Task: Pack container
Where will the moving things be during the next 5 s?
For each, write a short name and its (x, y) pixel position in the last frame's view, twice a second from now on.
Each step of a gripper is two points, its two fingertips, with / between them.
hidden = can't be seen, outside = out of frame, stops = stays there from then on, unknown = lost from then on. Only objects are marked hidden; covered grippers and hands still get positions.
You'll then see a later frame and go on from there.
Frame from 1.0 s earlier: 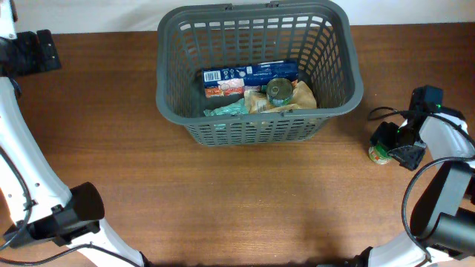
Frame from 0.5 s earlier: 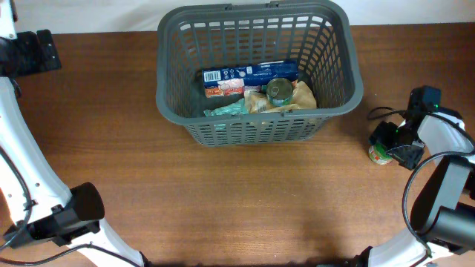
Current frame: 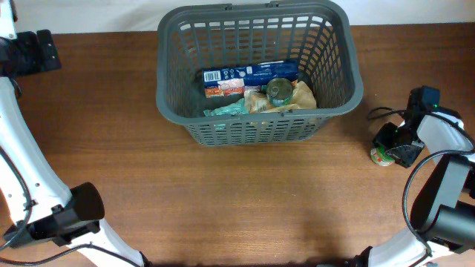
small jar with green lid: (382, 155) (402, 119) (346, 58) (282, 71) (277, 112) (276, 117) stops
robot's right gripper: (375, 147)/(393, 160) (392, 121)/(410, 134) (343, 47)/(371, 46) (266, 80)/(287, 72) (262, 92)/(294, 79) (342, 36)/(396, 27) (440, 62)/outside (474, 152)/outside outside (380, 167)/(424, 177) (363, 173)/(402, 182)

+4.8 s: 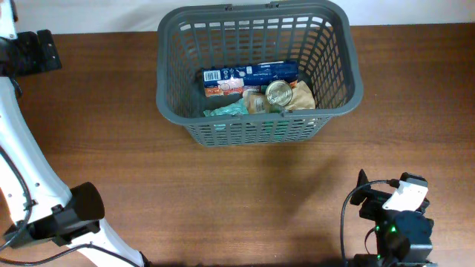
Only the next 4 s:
robot's left gripper: (1, 64)/(52, 53) (1, 64)/(52, 53) (1, 64)/(52, 53) (51, 115)/(103, 110) (53, 144)/(115, 141) (113, 160)/(158, 162) (128, 164)/(169, 167) stops
robot's right gripper: (365, 172)/(404, 182) (358, 177)/(395, 186) stops

